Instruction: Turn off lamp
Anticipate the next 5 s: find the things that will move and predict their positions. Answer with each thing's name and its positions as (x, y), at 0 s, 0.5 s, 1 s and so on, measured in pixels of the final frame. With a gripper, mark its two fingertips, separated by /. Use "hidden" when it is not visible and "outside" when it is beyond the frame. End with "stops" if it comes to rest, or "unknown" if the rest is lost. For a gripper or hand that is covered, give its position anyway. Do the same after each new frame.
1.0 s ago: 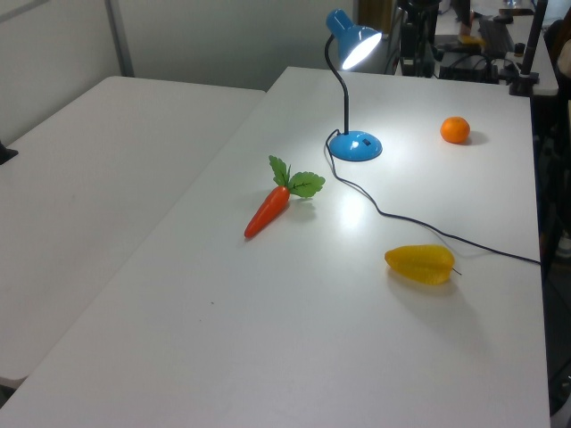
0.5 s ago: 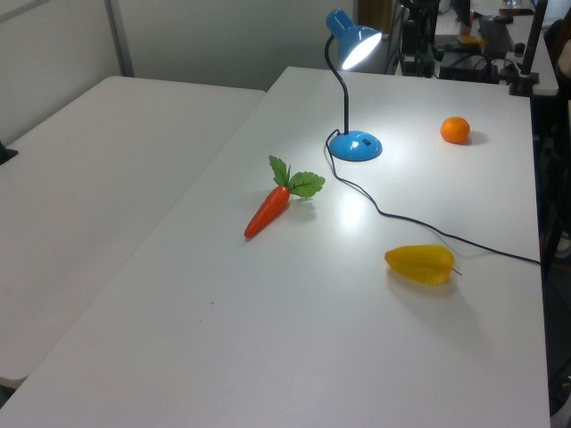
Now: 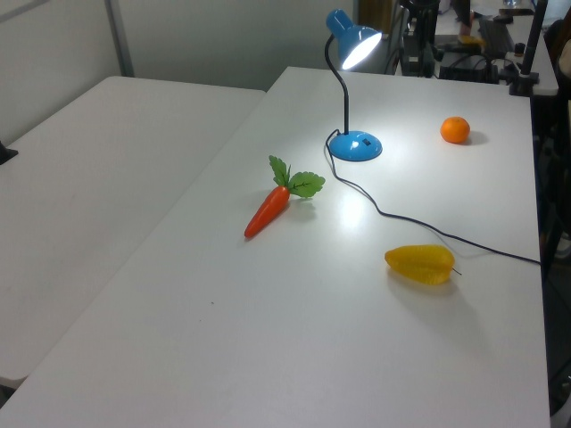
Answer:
gripper: (417, 67)/(414, 72) (417, 74)/(417, 75) (418, 110)/(418, 110) (403, 143)/(403, 143) (388, 150)/(388, 150) (378, 142)/(377, 142) (371, 141)/(371, 141) (369, 143)/(369, 143) (370, 144)/(370, 144) (382, 153)/(382, 153) (393, 134)/(393, 134)

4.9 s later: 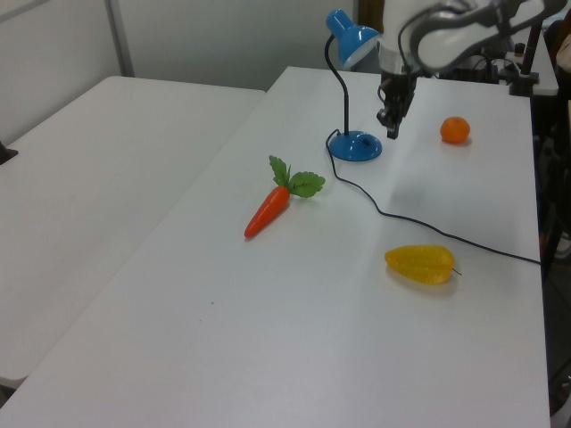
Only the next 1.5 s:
gripper: (392, 138)/(392, 138) (395, 103)/(394, 103) (411, 68)/(410, 70) (420, 51)/(414, 68)

